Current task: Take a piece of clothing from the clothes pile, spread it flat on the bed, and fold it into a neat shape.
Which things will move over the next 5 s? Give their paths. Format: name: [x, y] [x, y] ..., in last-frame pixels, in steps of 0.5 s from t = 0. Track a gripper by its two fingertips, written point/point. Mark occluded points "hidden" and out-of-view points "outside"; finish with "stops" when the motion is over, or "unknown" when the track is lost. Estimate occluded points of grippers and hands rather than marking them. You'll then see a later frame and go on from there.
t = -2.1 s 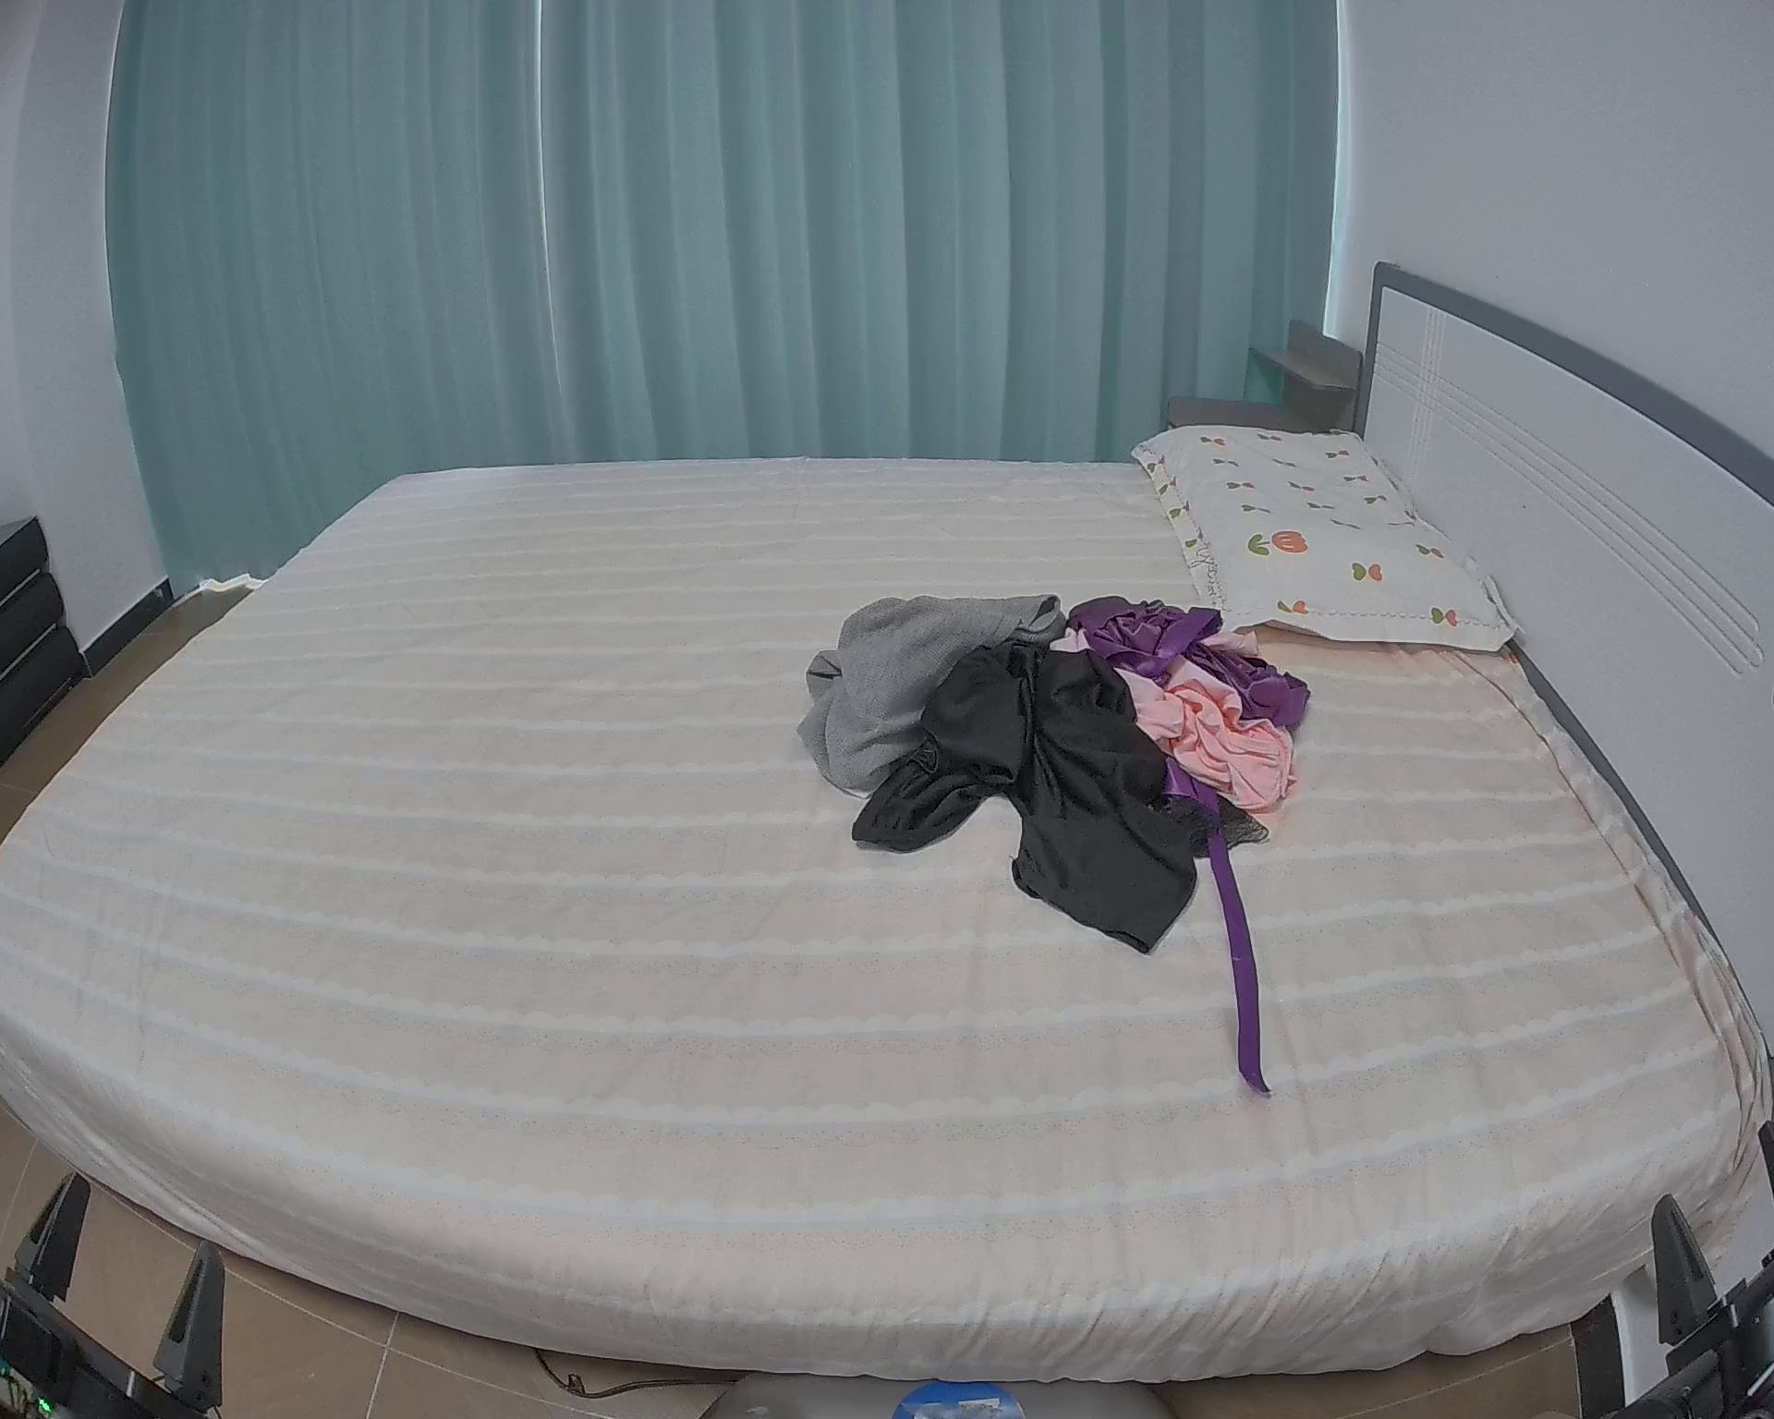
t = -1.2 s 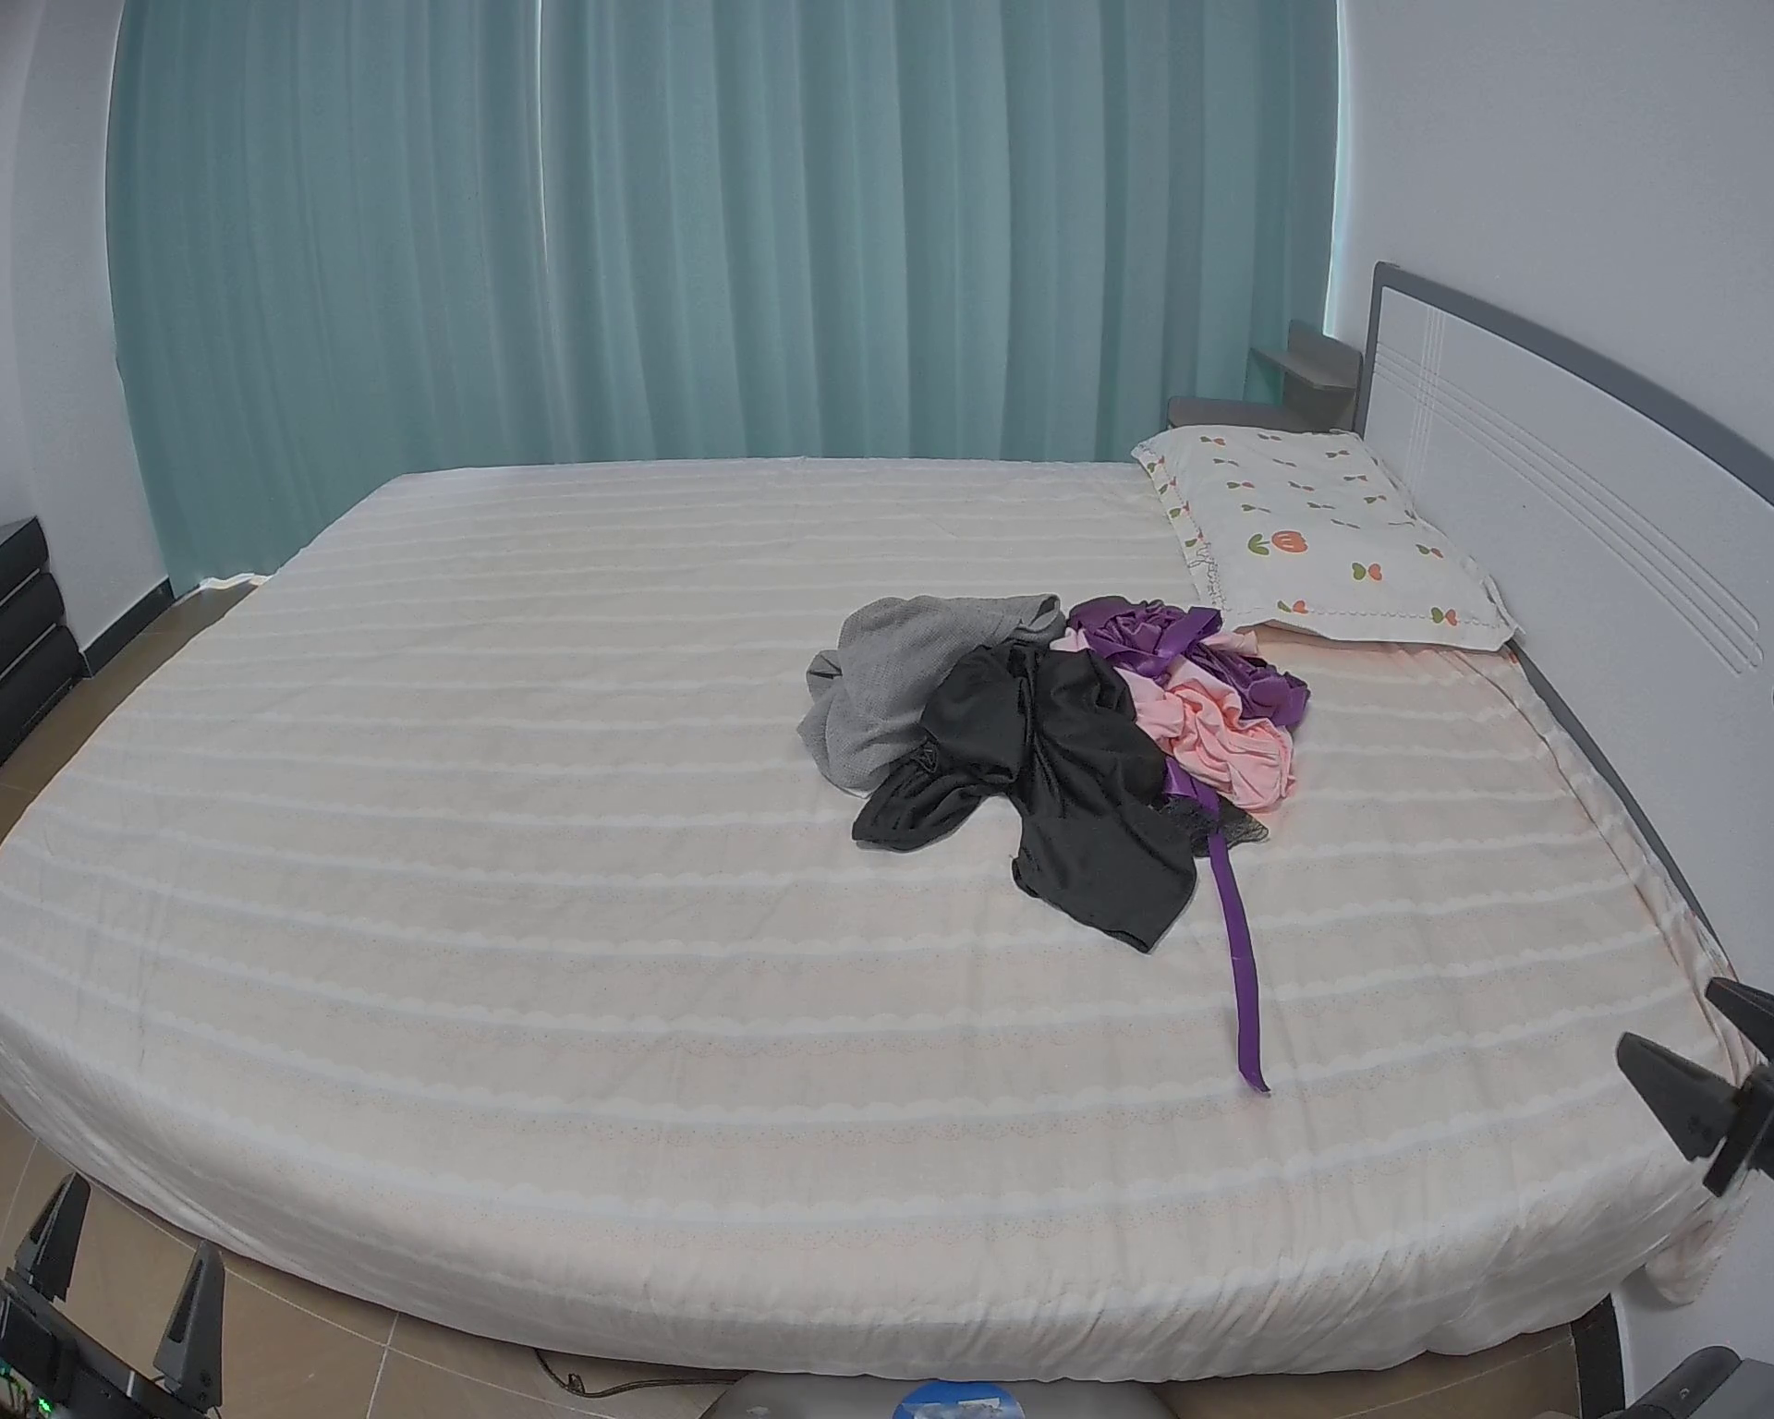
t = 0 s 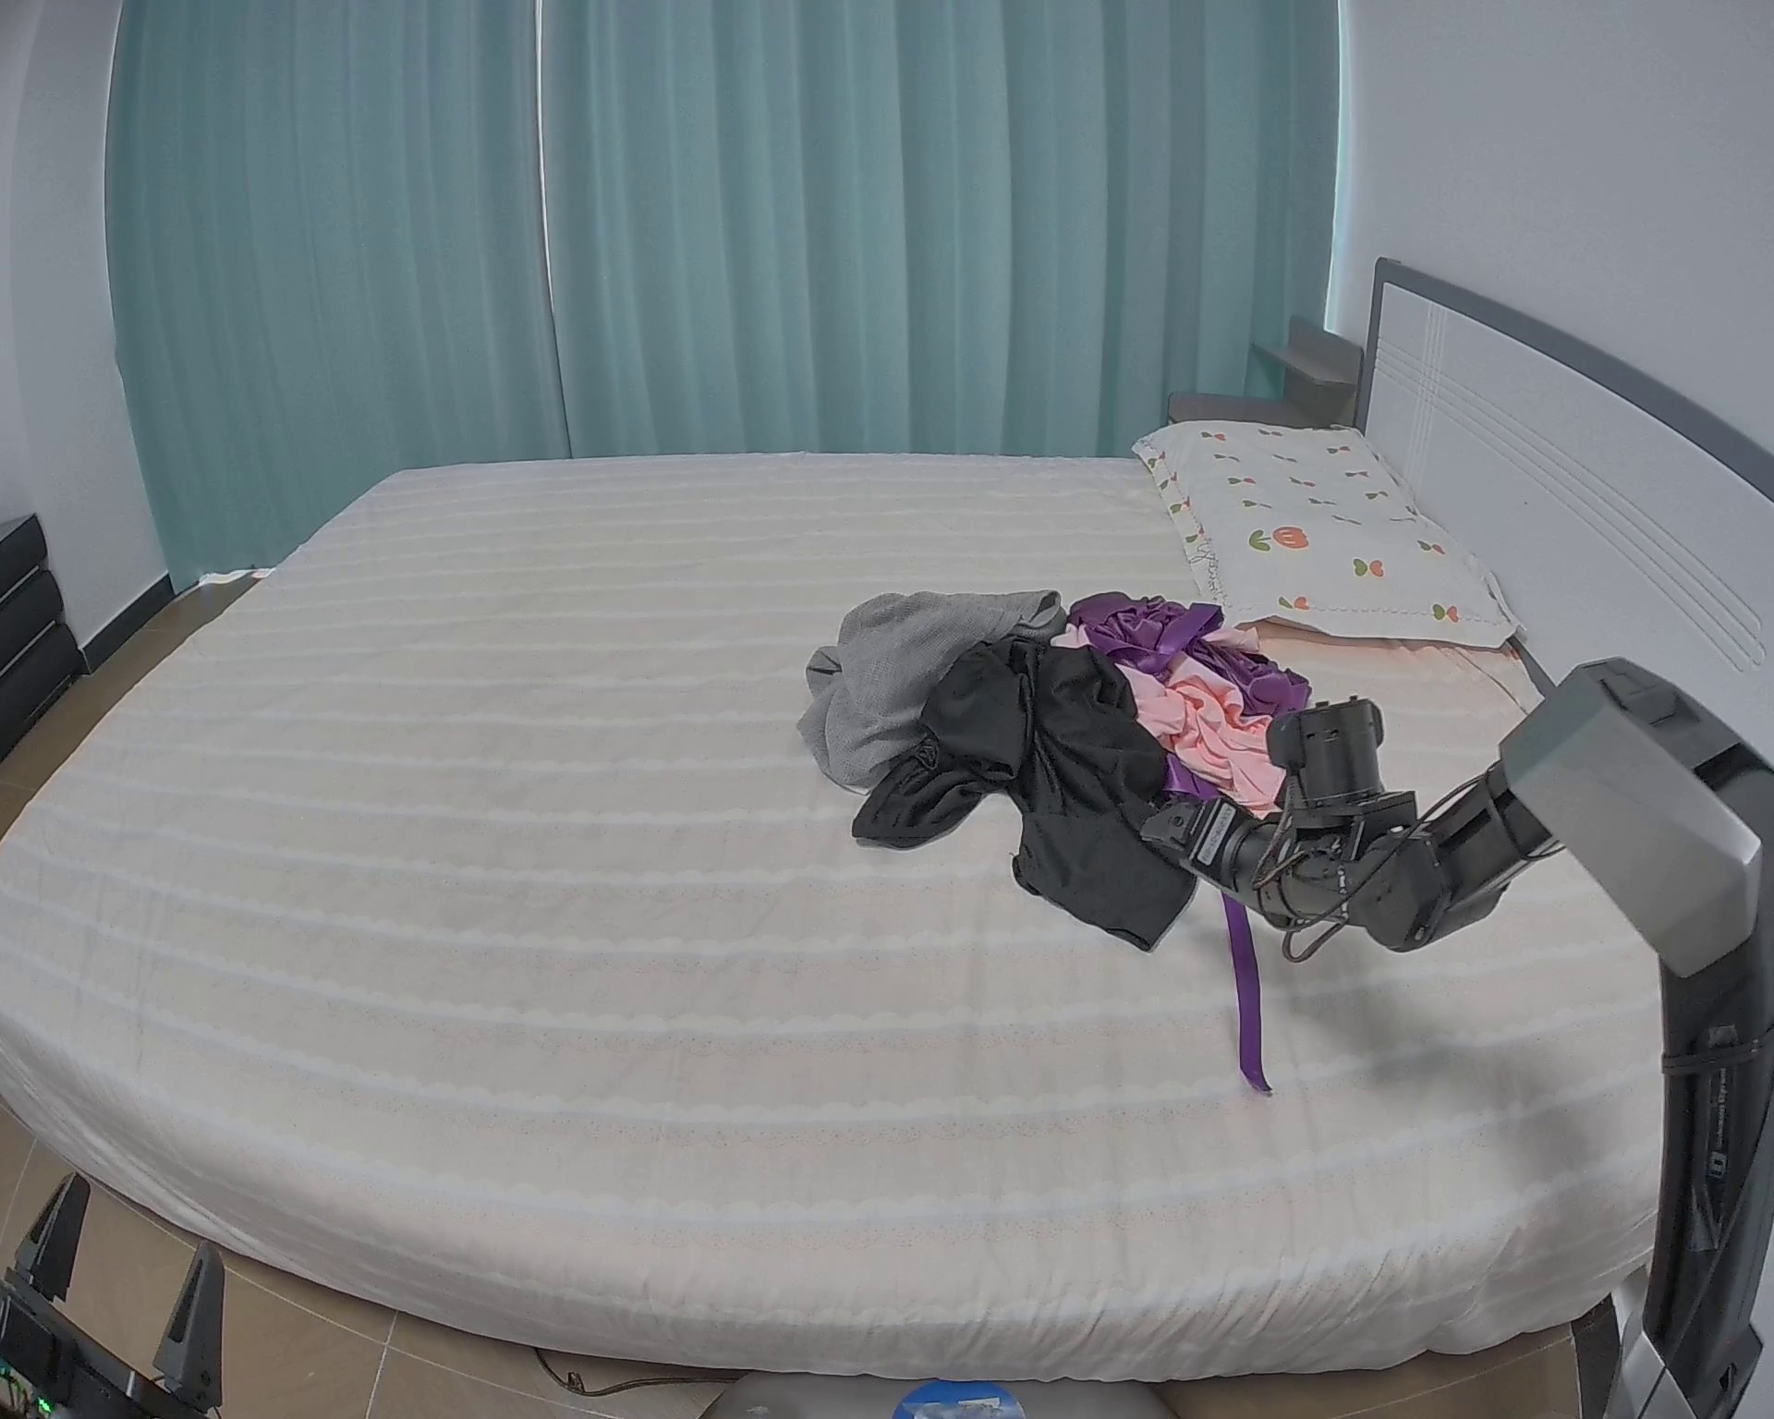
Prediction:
black T-shirt: [1048, 779] [1048, 779] [1048, 779] [1048, 779] [1063, 784] [1115, 784] [1161, 782] [1187, 782] stops
robot's left gripper: [87, 1182]/[211, 1249] [87, 1182]/[211, 1249] [87, 1182]/[211, 1249] [87, 1182]/[211, 1249] [87, 1182]/[211, 1249] [87, 1182]/[212, 1250] [51, 1145]/[153, 1207] [135, 1049]/[231, 1118] [428, 1080]/[549, 1135] [685, 1033]/[825, 1056] [838, 975]/[969, 989]
robot's right gripper: [1153, 837]/[1244, 895] [1102, 880]/[1186, 941] [1083, 858]/[1165, 918] [1128, 903]/[1134, 907] [1158, 913]/[1162, 918] [1242, 764]/[1245, 770] [1316, 447]/[1317, 455] [1312, 402]/[1313, 412] stops

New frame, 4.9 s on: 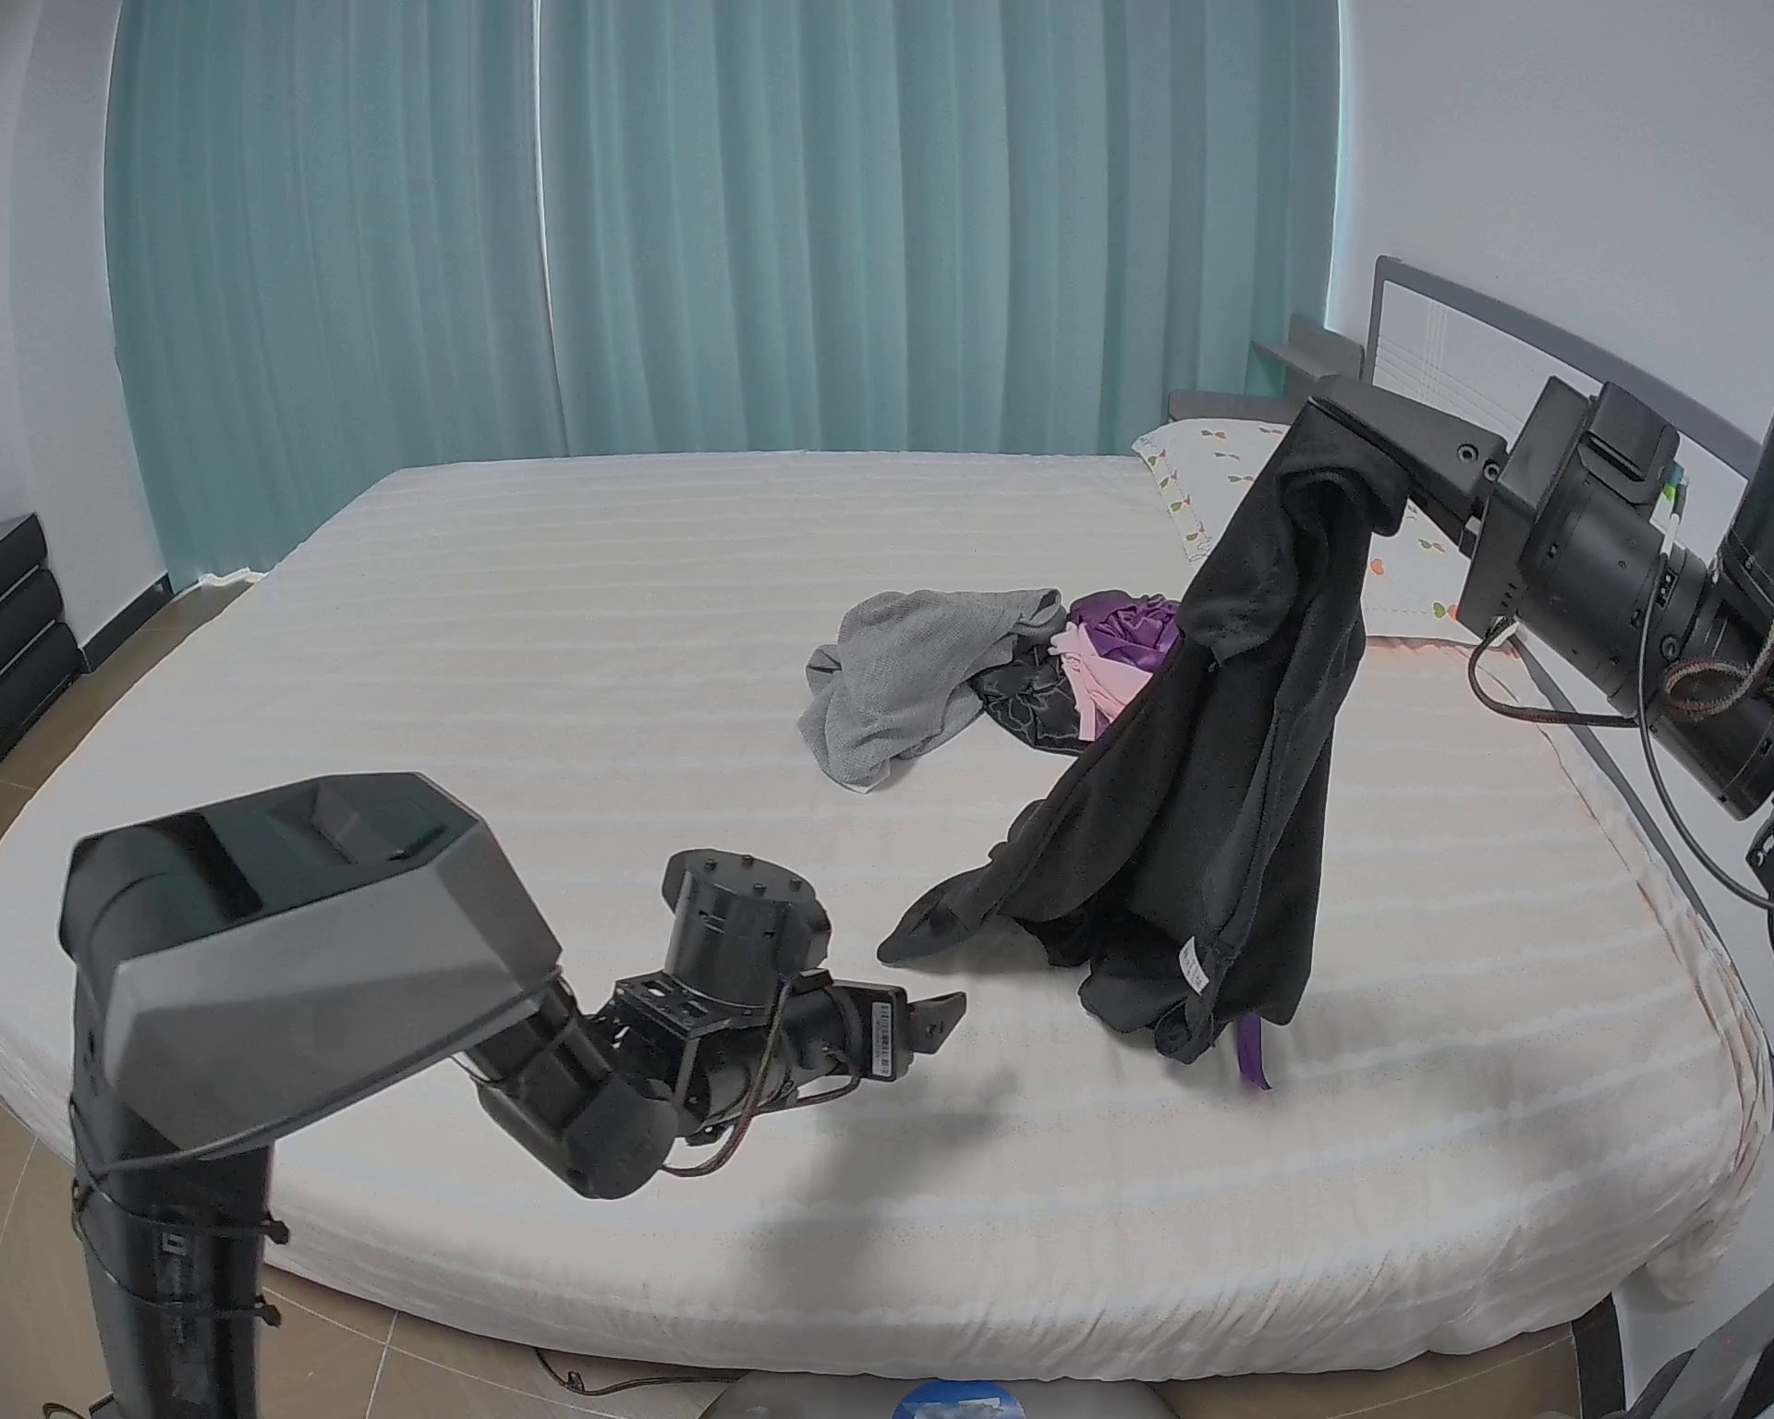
black T-shirt: [1197, 784] [1203, 781] [1201, 799] [1180, 846] [1118, 875] [1055, 929] [1002, 1000] [992, 984] [992, 973] [1017, 967] [1049, 980]
robot's left gripper: [818, 986]/[951, 1002] [885, 941]/[1007, 949] [912, 952]/[920, 952] [824, 854]/[833, 851] [695, 660]/[704, 655] [759, 871]/[767, 865] [803, 967]/[812, 963] [779, 1018]/[787, 1013] [757, 983]/[765, 978] [742, 972]/[749, 966] [710, 976]/[717, 970]
robot's right gripper: [1320, 398]/[1321, 407] [1331, 387]/[1331, 396] [1338, 395]/[1339, 404] [1290, 490]/[1293, 498] [1314, 387]/[1316, 395] [1209, 691]/[1212, 698] [1161, 832]/[1165, 837] [1170, 865]/[1174, 871] [1166, 870]/[1171, 876] [1178, 854]/[1182, 860] [1187, 840]/[1191, 846]

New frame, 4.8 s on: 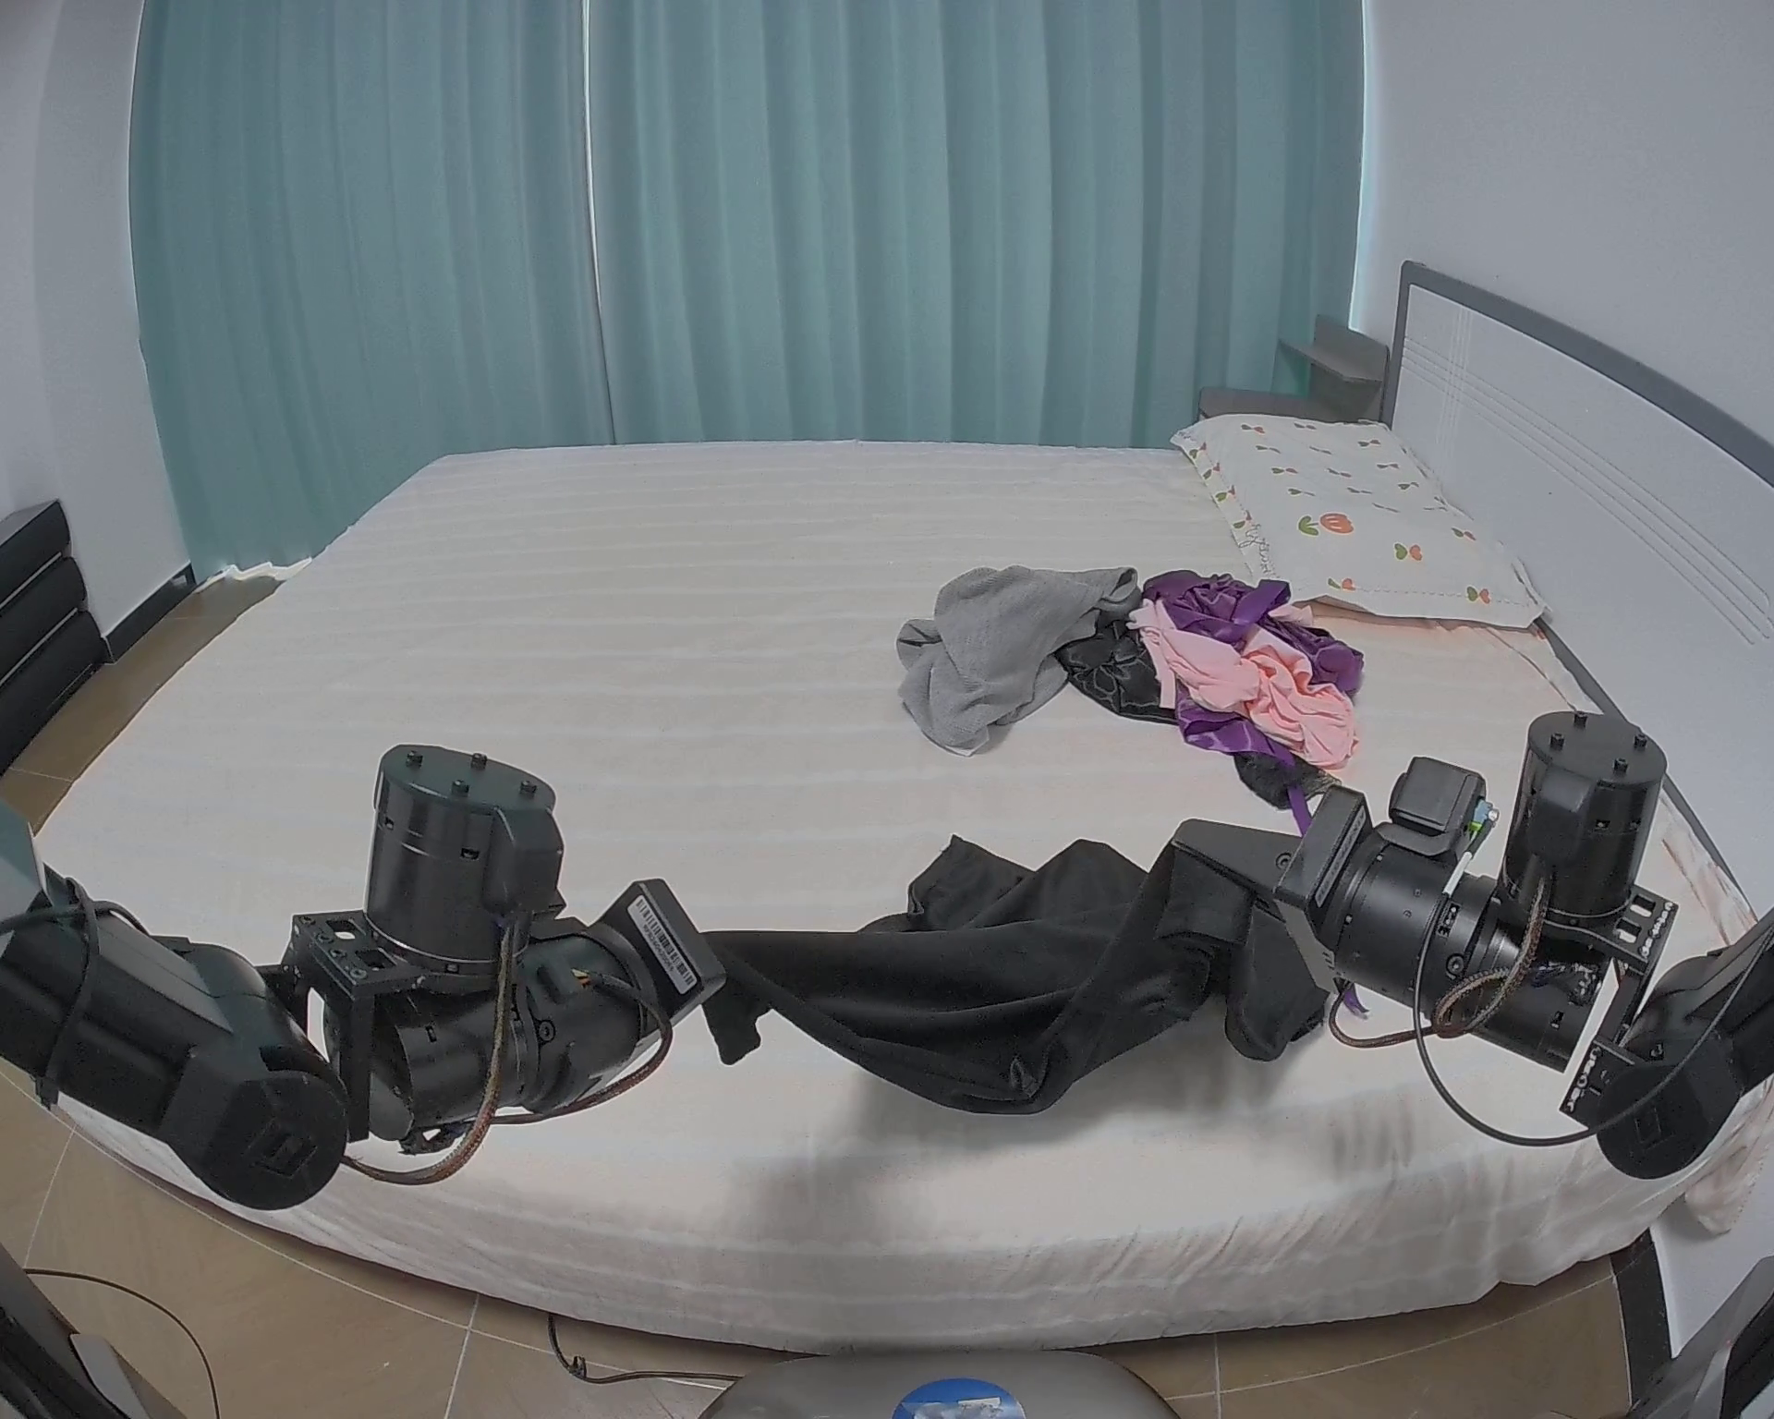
black T-shirt: [1037, 973] [1068, 992] [1091, 1007] [1098, 1014] [1100, 1018] [1097, 1000] [1060, 915] [1013, 843] [996, 885] [988, 976] [981, 1053]
robot's left gripper: [719, 971]/[727, 964] [703, 969]/[710, 962] [701, 967]/[708, 960] [698, 969]/[705, 962] [678, 979]/[684, 972] [638, 967]/[645, 960] [526, 784]/[532, 775] [562, 559]/[568, 549] [630, 582]/[636, 573] [694, 649]/[699, 642] [732, 756]/[738, 749]
robot's right gripper: [1183, 840]/[1187, 846] [1189, 840]/[1193, 846] [1195, 830]/[1199, 836] [1199, 827]/[1203, 833] [1231, 831]/[1235, 837] [1314, 806]/[1316, 813] [1528, 497]/[1528, 507] [1446, 340]/[1448, 349] [1332, 400]/[1335, 407] [1273, 515]/[1277, 520] [1227, 681]/[1232, 685]

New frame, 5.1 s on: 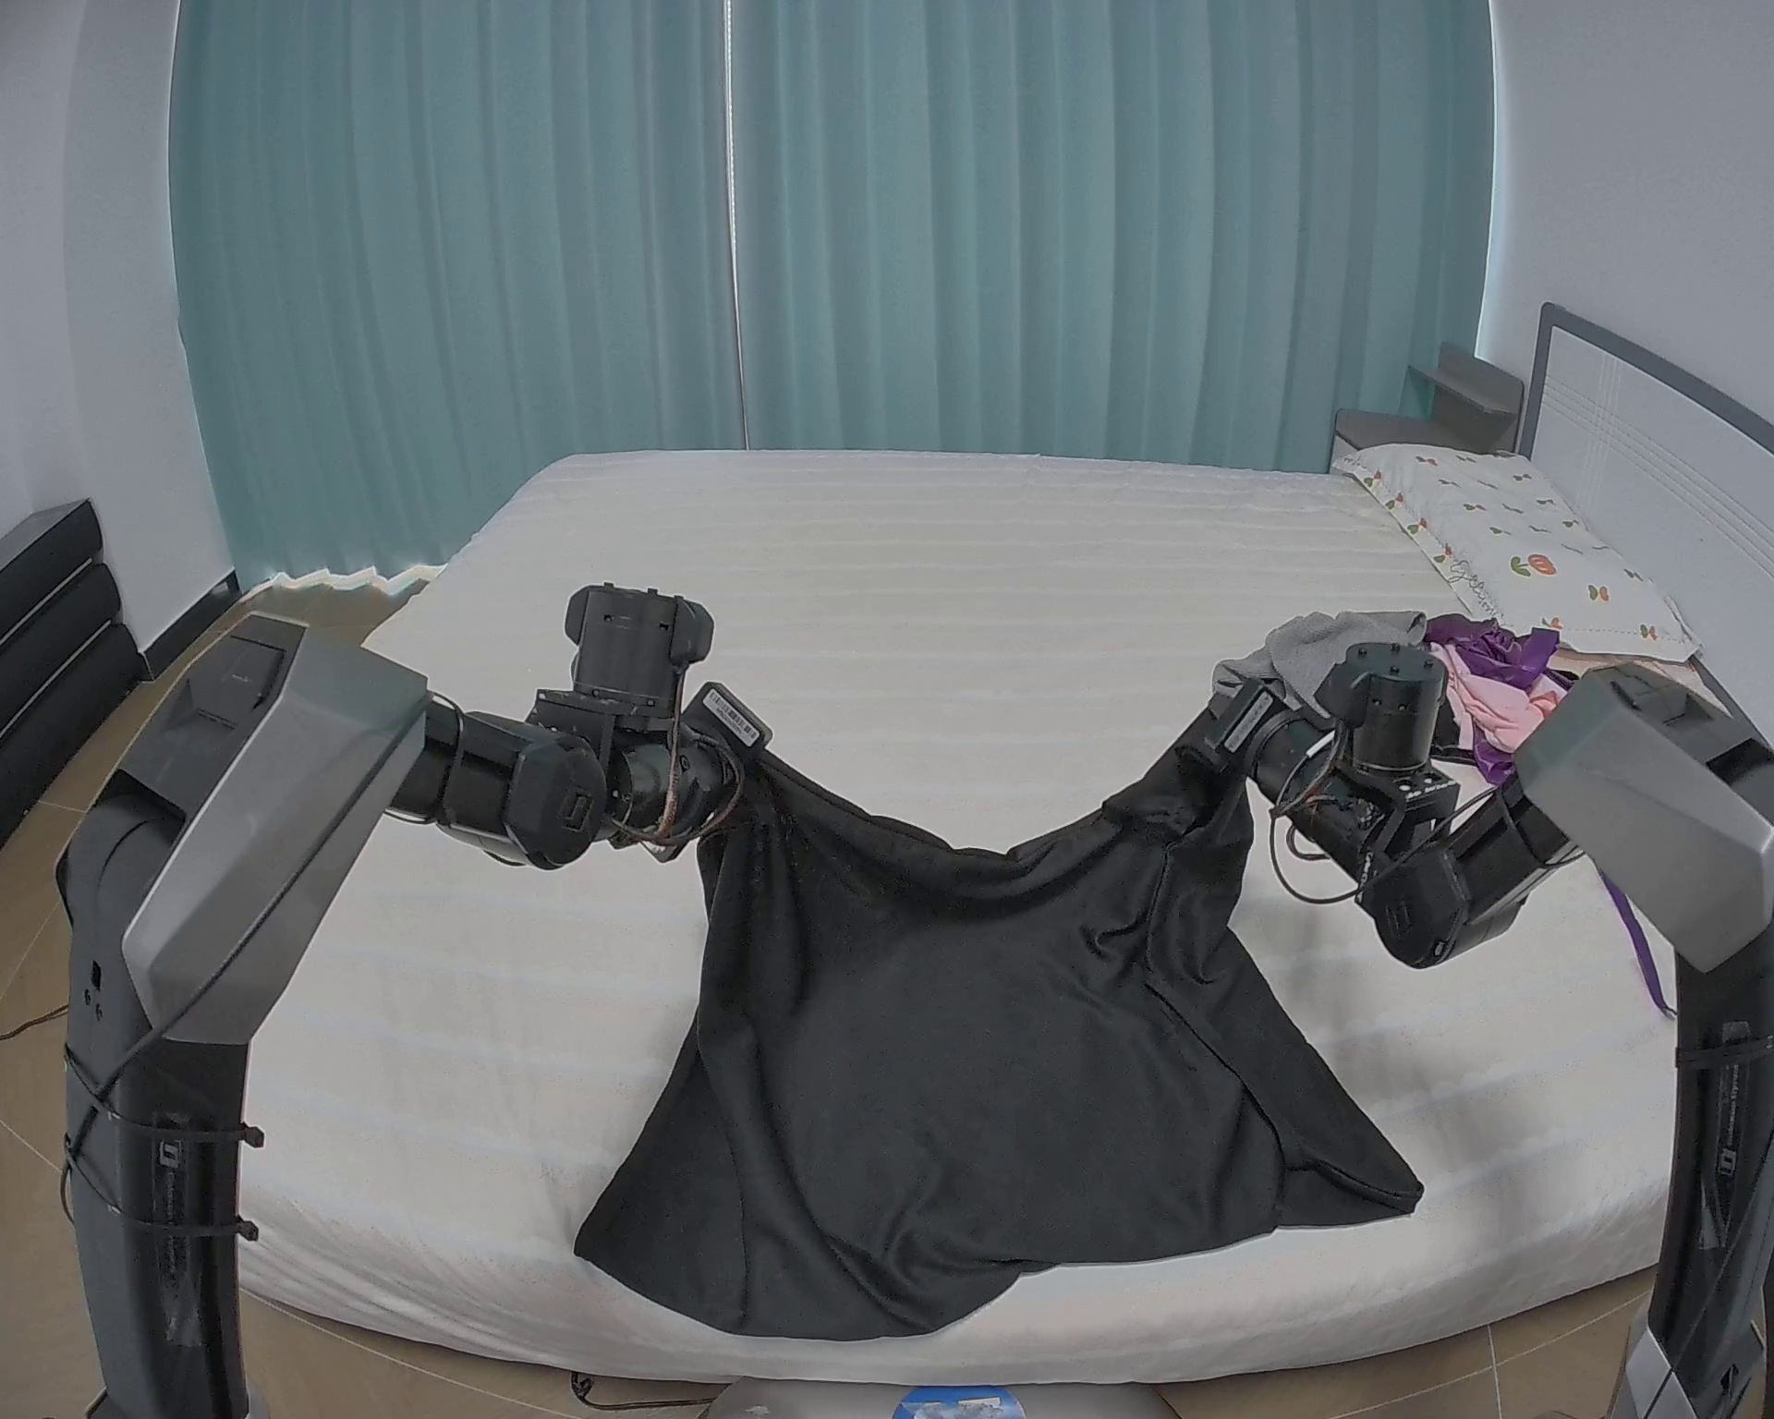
robot's left gripper: [731, 780]/[745, 762] [652, 933]/[734, 847] [625, 989]/[712, 903] [580, 976]/[655, 876] [590, 1034]/[653, 925] stops
robot's right gripper: [1217, 711]/[1225, 717] [1213, 798]/[1295, 851] [1265, 776]/[1341, 836] [1266, 792]/[1343, 855] [1138, 906]/[1240, 945] [1121, 930]/[1226, 958] [1178, 948]/[1188, 950] [1242, 896]/[1248, 897] [1301, 859]/[1308, 862] [1261, 844]/[1345, 889] [1207, 851]/[1299, 885]

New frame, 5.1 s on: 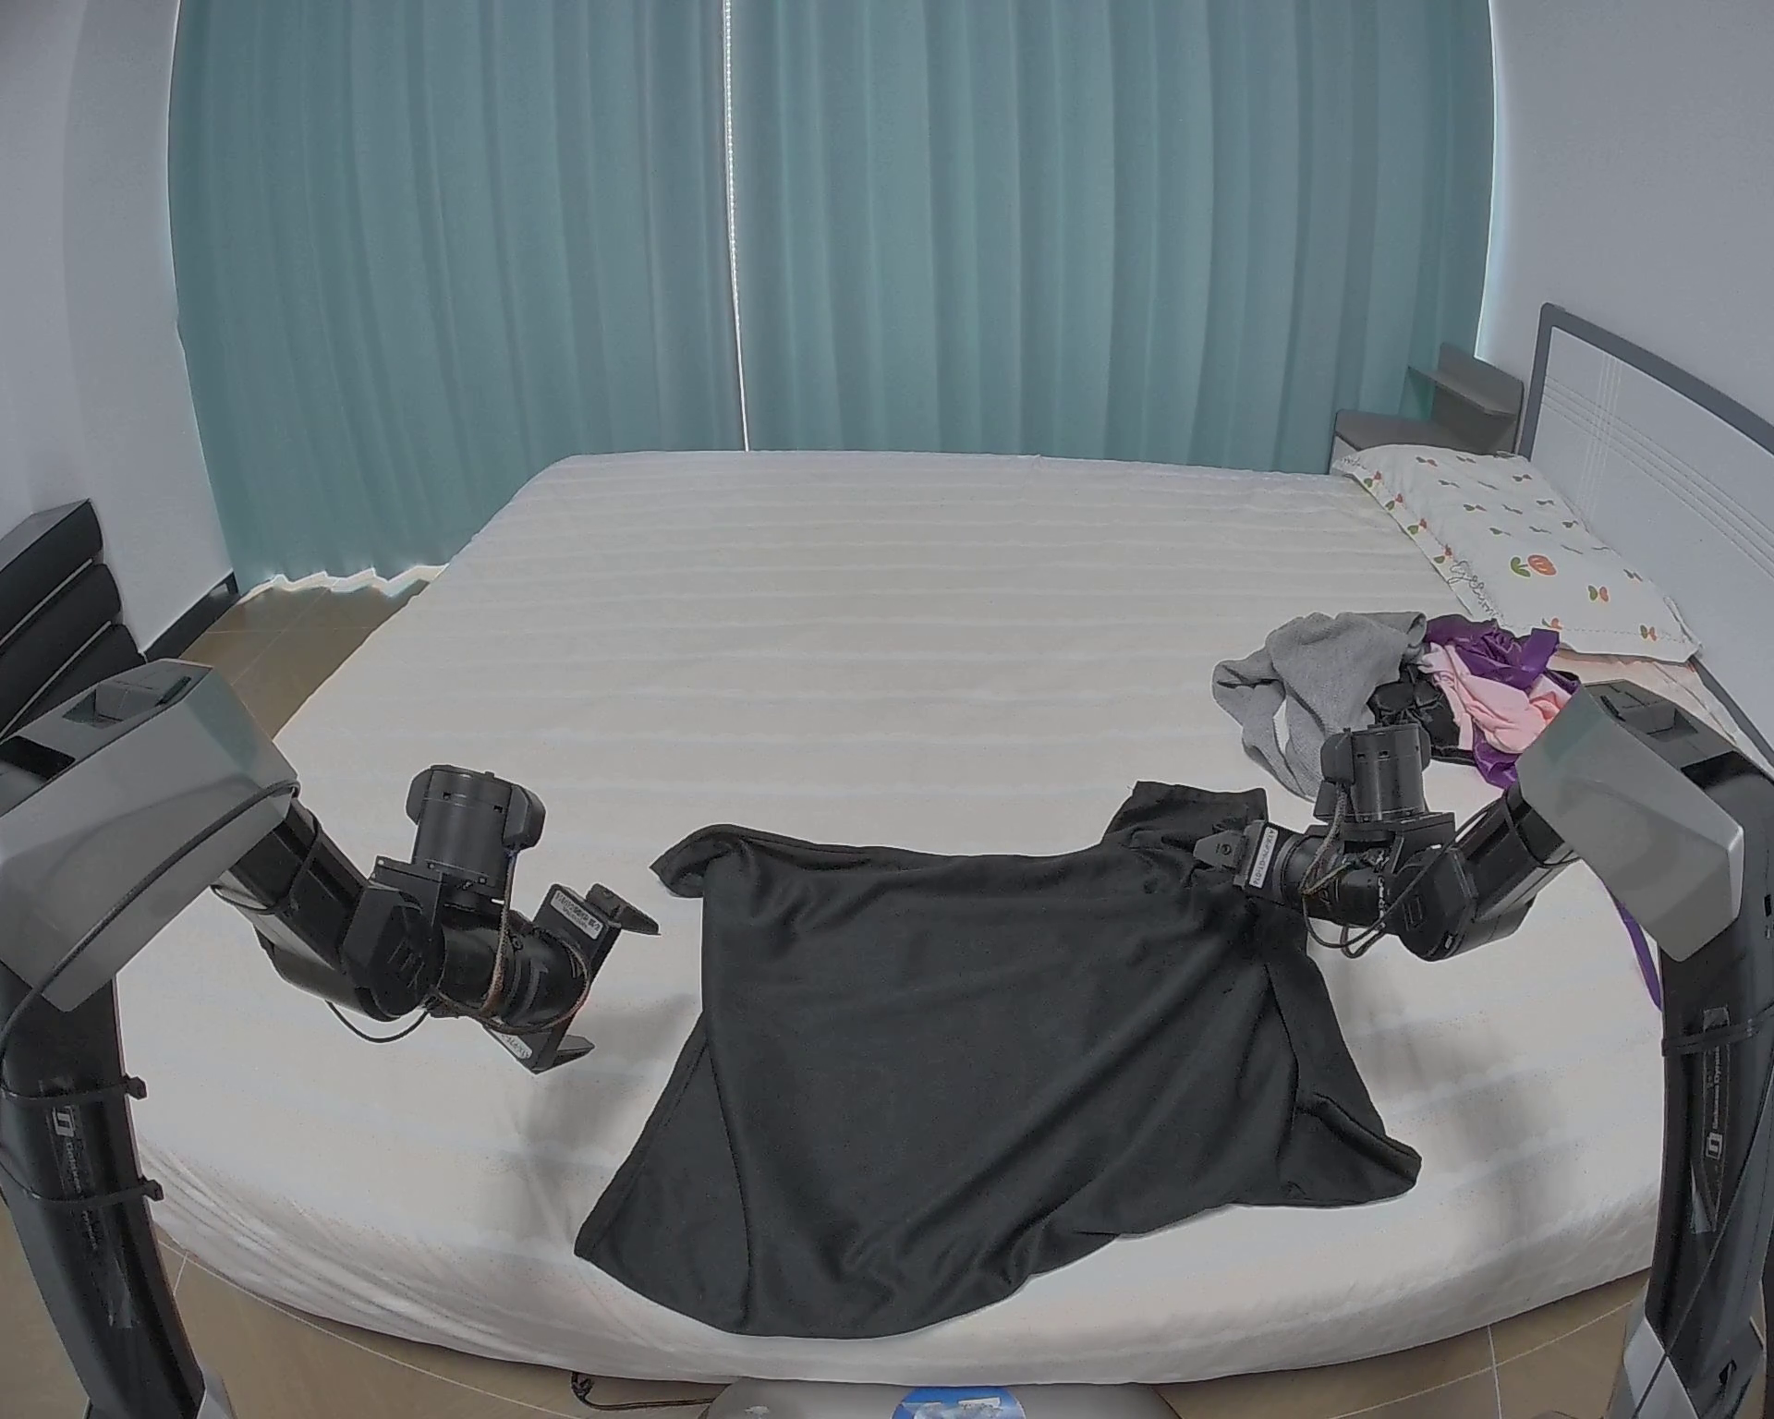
black T-shirt: [990, 1056] [992, 1056] [992, 1056] [992, 1056] [997, 1050] [1002, 1043] [1003, 1042] [1003, 1042] [1003, 1042] [1000, 1020] [976, 1006]
robot's left gripper: [590, 1044]/[652, 933] [590, 1044]/[652, 933] [590, 1044]/[652, 933] [590, 1044]/[652, 933] [590, 1043]/[652, 933] [590, 1043]/[652, 933] [589, 1046]/[652, 936] [581, 1098]/[666, 1005] [565, 1168]/[665, 1088] [575, 1152]/[665, 1059] [590, 1153]/[682, 1056]
robot's right gripper: [1207, 856]/[1300, 888] [1284, 829]/[1370, 866] [1350, 813]/[1421, 867] [1261, 835]/[1341, 879] [1295, 875]/[1300, 877] [1357, 844]/[1362, 847] [1325, 831]/[1392, 888] [1354, 895]/[1416, 954] [1391, 953]/[1448, 1019] [1396, 978]/[1452, 1045] [1390, 980]/[1447, 1046]

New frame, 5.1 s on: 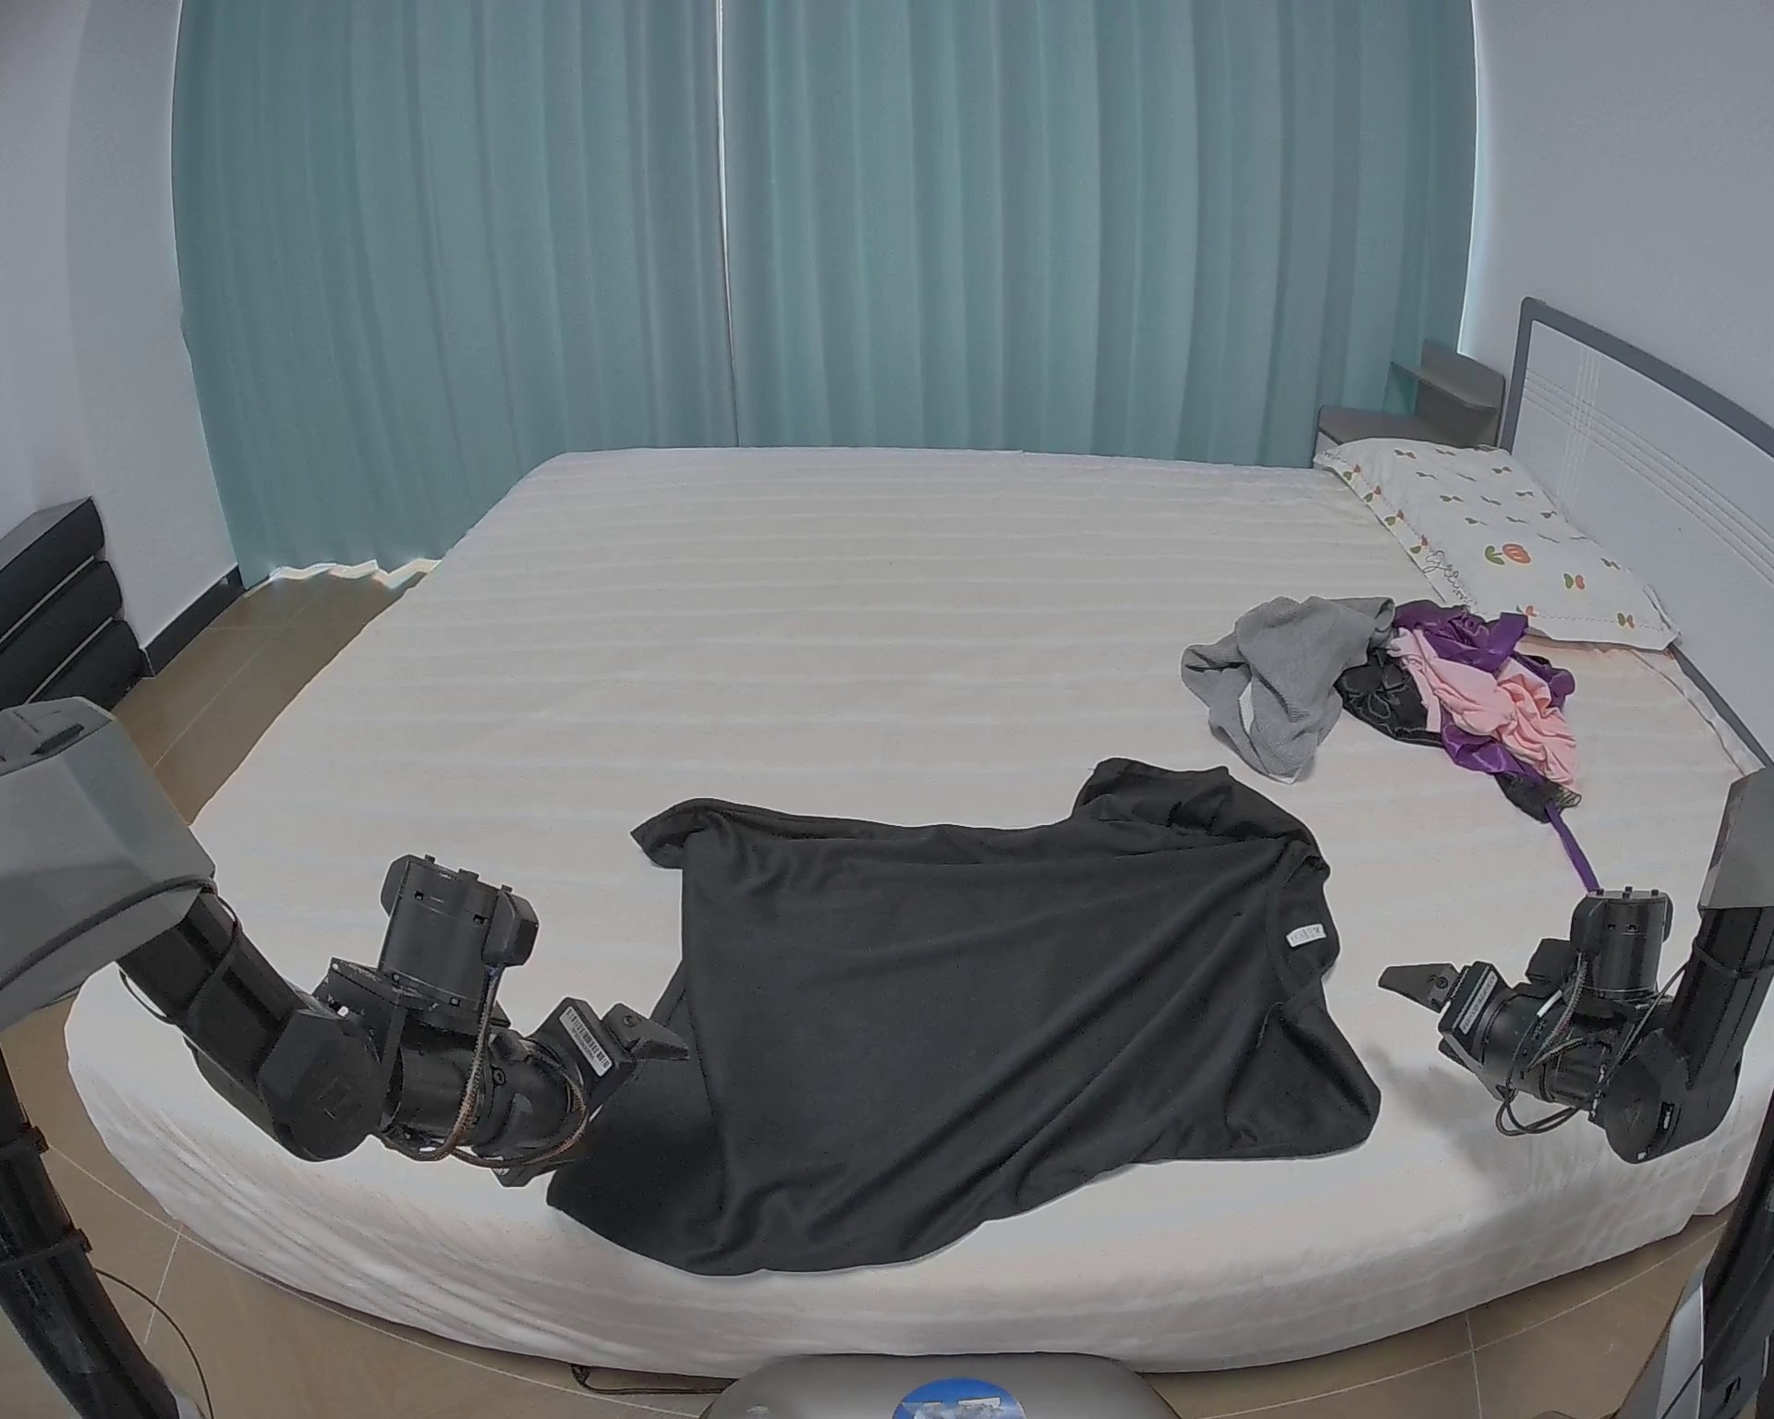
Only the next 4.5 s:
black T-shirt: [965, 1006] [941, 1014] [937, 1020] [937, 1020] [929, 1023] [925, 1021] [927, 1015] [927, 988] [920, 962] [918, 962]
robot's left gripper: [587, 1150]/[680, 1054] [509, 1185]/[609, 1112] [490, 1202]/[586, 1137] [514, 1206]/[599, 1158] [505, 1221]/[512, 1218] [438, 1247]/[445, 1245] [440, 1194]/[447, 1191] [445, 1108]/[451, 1104] [455, 1094]/[460, 1089] [461, 1104]/[466, 1100]
robot's right gripper: [1387, 983]/[1444, 1048] [1376, 992]/[1435, 1056] [1365, 1004]/[1426, 1066] [1360, 1008]/[1421, 1069] [1360, 1011]/[1421, 1073] [1306, 1048]/[1375, 1101] [1290, 1063]/[1295, 1065] [1303, 916]/[1308, 919] [1266, 829]/[1275, 835] [1224, 830]/[1292, 886]

